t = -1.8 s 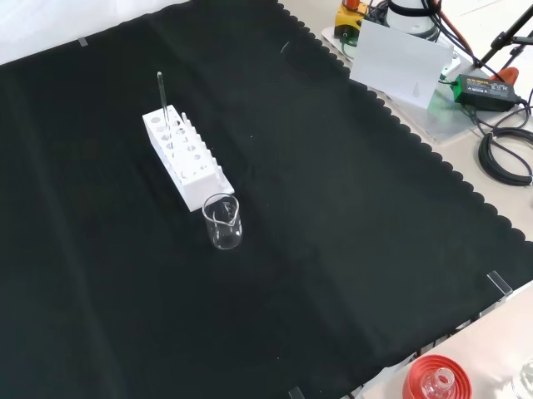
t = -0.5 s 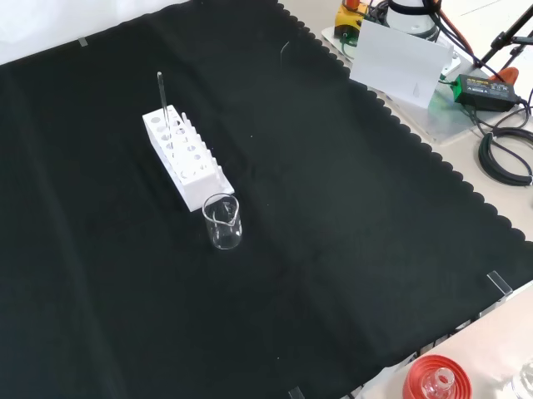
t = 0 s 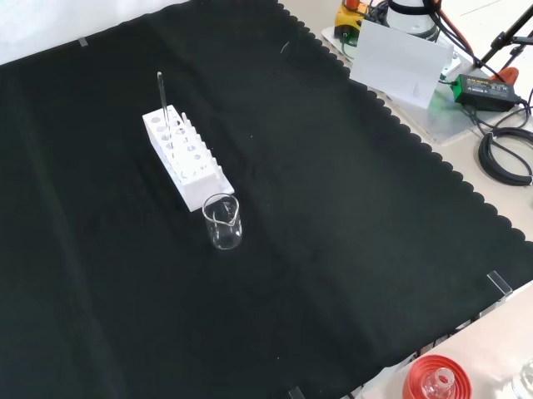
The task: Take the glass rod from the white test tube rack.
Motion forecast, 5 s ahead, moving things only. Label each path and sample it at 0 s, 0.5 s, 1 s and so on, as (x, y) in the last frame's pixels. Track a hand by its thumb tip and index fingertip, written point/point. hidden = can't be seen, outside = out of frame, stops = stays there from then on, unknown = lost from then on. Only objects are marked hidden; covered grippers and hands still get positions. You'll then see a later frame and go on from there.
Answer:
white five-fingered robot hand: outside outside outside outside outside outside (219, 11)/(158, 8) (211, 33)/(156, 29) (205, 51)/(156, 52) (200, 66)/(153, 68) (195, 75)/(149, 77)

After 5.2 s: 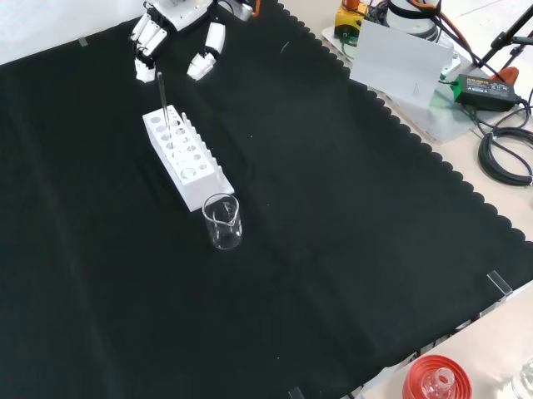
clear glass rod: (167, 116) (167, 117) (168, 118) (168, 118) (166, 115) (165, 115) (164, 115) (164, 114) (163, 114) (162, 111) (159, 98)
white five-fingered robot hand: (192, 77)/(147, 80) (194, 86)/(151, 89) (194, 91)/(157, 96) (188, 91)/(159, 98) (177, 90)/(151, 97) (169, 89)/(141, 97) (167, 87)/(138, 95) (165, 86)/(138, 92) (163, 88)/(146, 90) (163, 87)/(154, 87) (164, 72)/(155, 73)

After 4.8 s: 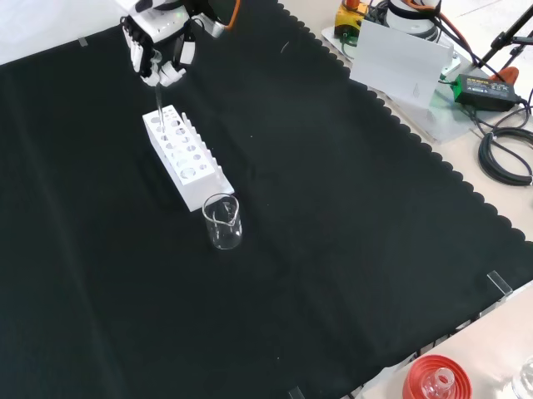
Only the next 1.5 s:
clear glass rod: (160, 107) (158, 84) (162, 58) (174, 46)
white five-fingered robot hand: (163, 82)/(154, 83) (166, 57)/(156, 58) (173, 27)/(162, 27) (187, 10)/(177, 10)

